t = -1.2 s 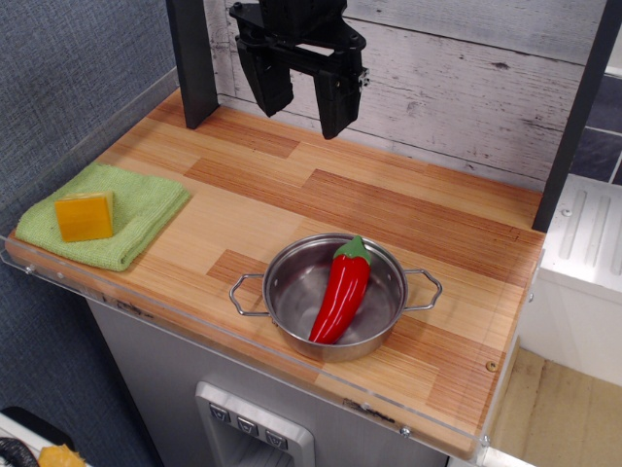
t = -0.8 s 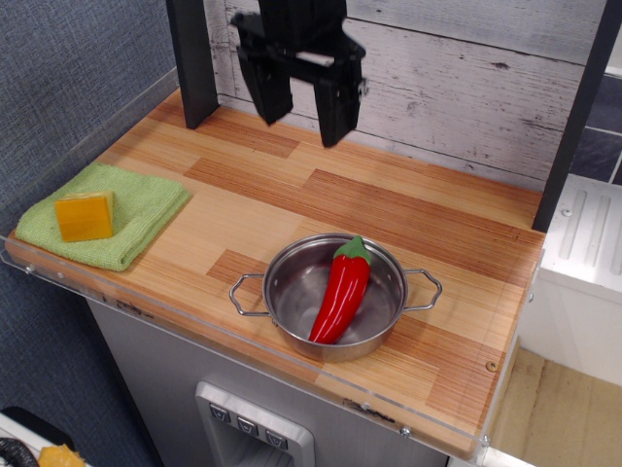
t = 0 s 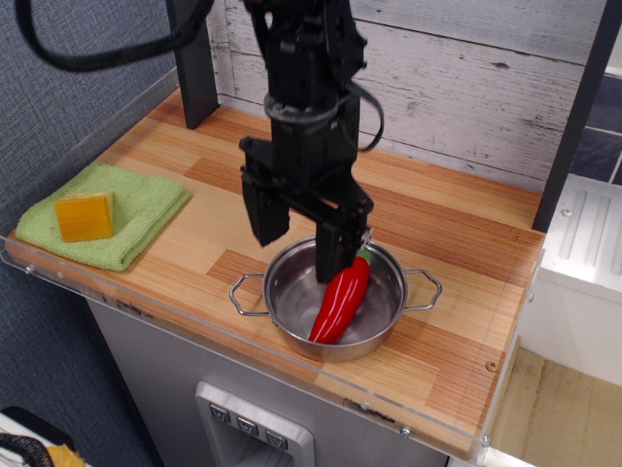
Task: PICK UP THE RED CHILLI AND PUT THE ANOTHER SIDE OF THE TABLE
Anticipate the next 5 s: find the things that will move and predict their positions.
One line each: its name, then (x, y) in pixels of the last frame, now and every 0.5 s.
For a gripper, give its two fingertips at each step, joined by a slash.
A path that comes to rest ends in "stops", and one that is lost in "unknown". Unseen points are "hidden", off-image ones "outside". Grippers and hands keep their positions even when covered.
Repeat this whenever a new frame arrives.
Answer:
red chilli pepper: (343, 290) (343, 290) (343, 290) (332, 290) (314, 290) (314, 223) (300, 190) (283, 169) (272, 165) (277, 172) (277, 171)
steel pot with two handles: (335, 296) (335, 296) (335, 296) (329, 296) (318, 297) stops
black robot gripper: (269, 241)/(328, 279) (291, 271)/(350, 310) (303, 295)/(361, 332) (305, 305)/(351, 335) (300, 305)/(328, 323) (304, 236)/(332, 252) (290, 201)/(318, 215) (272, 179)/(299, 190) (260, 175)/(288, 186) (241, 177)/(287, 188) (224, 158)/(278, 170)

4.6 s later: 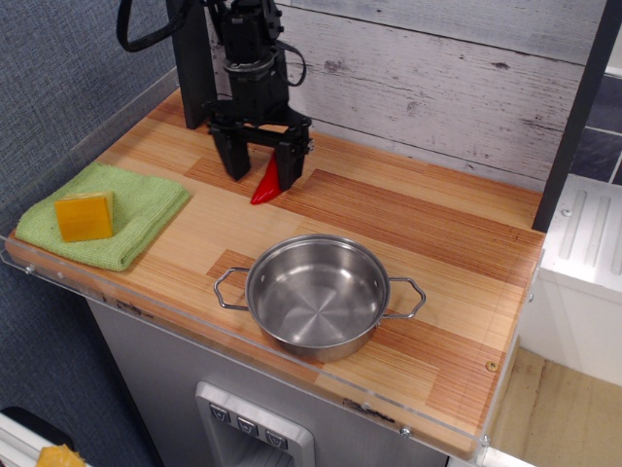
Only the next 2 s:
black robot gripper: (237, 177)/(287, 189) (221, 154)/(275, 165) (219, 118)/(275, 135) (199, 96)/(267, 121) (188, 83)/(262, 112)

